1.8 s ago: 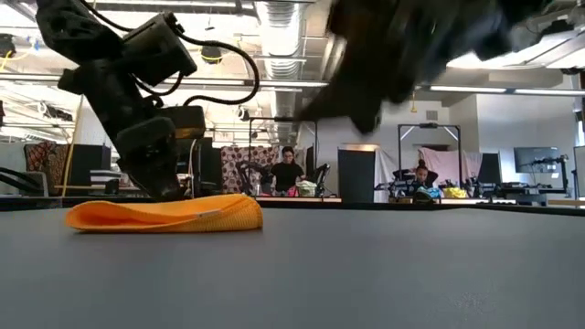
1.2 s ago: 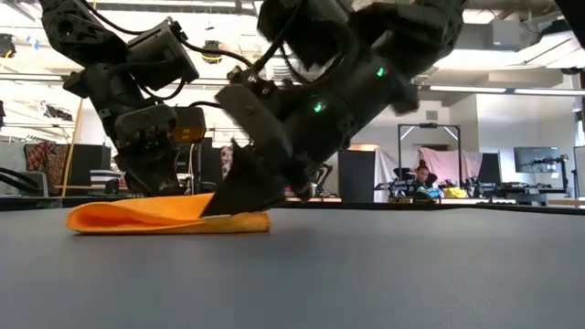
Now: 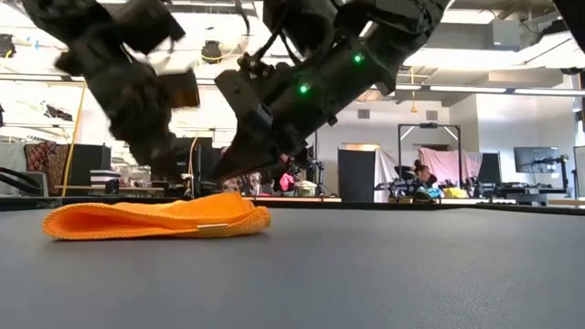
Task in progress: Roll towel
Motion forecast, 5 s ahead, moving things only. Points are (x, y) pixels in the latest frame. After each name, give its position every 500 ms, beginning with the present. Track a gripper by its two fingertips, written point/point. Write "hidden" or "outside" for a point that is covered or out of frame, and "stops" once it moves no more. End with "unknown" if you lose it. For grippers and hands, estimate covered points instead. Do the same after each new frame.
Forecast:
orange towel: (158, 218) (147, 219) (138, 221) (135, 225) (131, 228) stops
robot's left gripper: (183, 179)/(181, 175) (150, 189)/(151, 188) (123, 218)/(124, 217) (121, 220)/(122, 219) (121, 220)/(121, 220) (121, 220)/(121, 220) (131, 211)/(136, 205) (165, 102)/(163, 91) outside outside outside
robot's right gripper: (211, 185)/(212, 185) (209, 228)/(210, 228) (199, 182)/(200, 182) (199, 211)/(200, 212) (214, 222)/(215, 222) (174, 182)/(176, 183) (179, 272)/(181, 273) (169, 138)/(172, 140) (251, 150)/(243, 152) (248, 247)/(232, 221) (237, 247)/(224, 221)

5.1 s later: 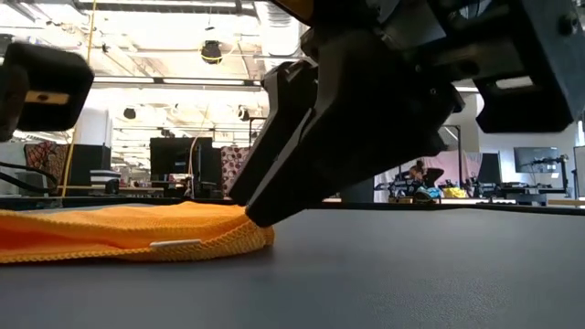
orange towel: (132, 232) (130, 234) (133, 237) (142, 240) (149, 244) (154, 250) (160, 255) stops
robot's left gripper: outside (16, 201)/outside (2, 250)/outside outside outside outside outside outside outside outside outside
robot's right gripper: (235, 245)/(221, 219) (212, 291)/(201, 263) (217, 295)/(213, 285) (236, 306)/(235, 304) outside outside (277, 292)/(279, 296) (217, 227)/(220, 232) outside (260, 321)/(263, 324) (259, 322)/(262, 325)

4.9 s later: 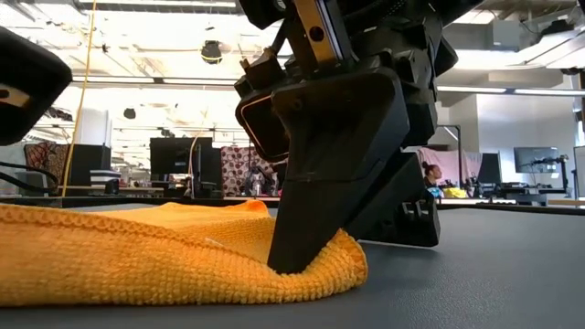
orange towel: (163, 255) (166, 257) (166, 252) (165, 245) (165, 246) (165, 247) (162, 248) (162, 252) (180, 263) (203, 270) (192, 268)
robot's right gripper: (259, 322)/(262, 325) (254, 319)/(263, 327) (250, 270)/(272, 298) (275, 196)/(296, 230) (358, 178)/(304, 148) (290, 247)/(253, 204) (272, 322)/(239, 267) outside/(262, 317) outside outside (273, 297)/(273, 302)

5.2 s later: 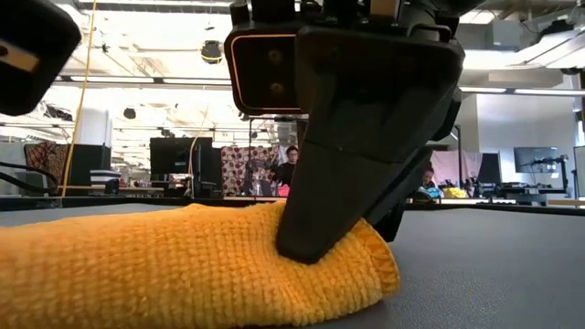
orange towel: (190, 268) (188, 267) (188, 267) (196, 264) (203, 261) (203, 261) (202, 262) (197, 266) (195, 270) (190, 274) (172, 235)
robot's right gripper: (267, 294)/(268, 299) (264, 291)/(265, 296) (265, 288)/(268, 301) (339, 209)/(333, 299) (348, 96)/(338, 142) (377, 101)/(333, 118) (323, 201)/(265, 165) (274, 294)/(251, 230) outside/(268, 305) outside (205, 323)/(207, 327)

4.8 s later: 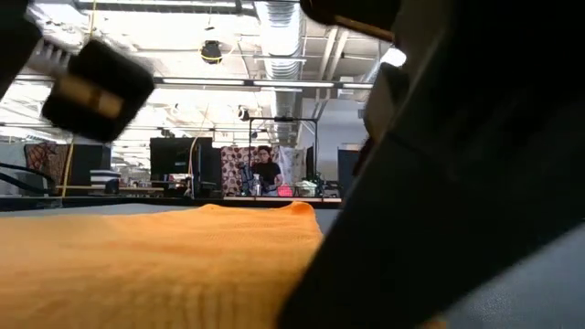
orange towel: (183, 276) (161, 189) (172, 175) (175, 177) (175, 178) (174, 179) (174, 180) (174, 181) (182, 174) (188, 182) (185, 210)
robot's right gripper: outside (209, 233)/(211, 244) outside outside outside outside outside outside outside (251, 304)/outside (246, 265)/outside

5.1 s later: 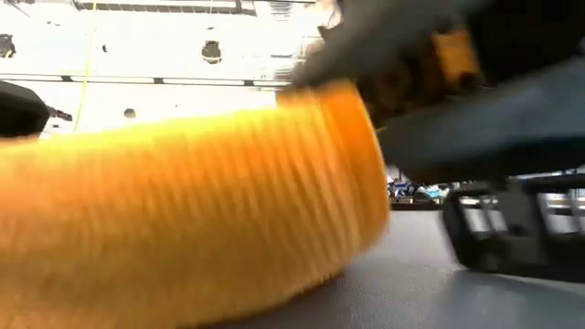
orange towel: (185, 218) (191, 222) (180, 240) (159, 246) (153, 250) (165, 263) (163, 273) (160, 274) (160, 276) (165, 261) (175, 254)
robot's right gripper: (305, 281)/outside (536, 87)/(501, 164) outside/(299, 4) (80, 181)/(131, 185) (105, 215)/(159, 202) outside/(178, 247) outside/(224, 311) outside outside (347, 154)/(332, 167) (343, 55)/(308, 91)

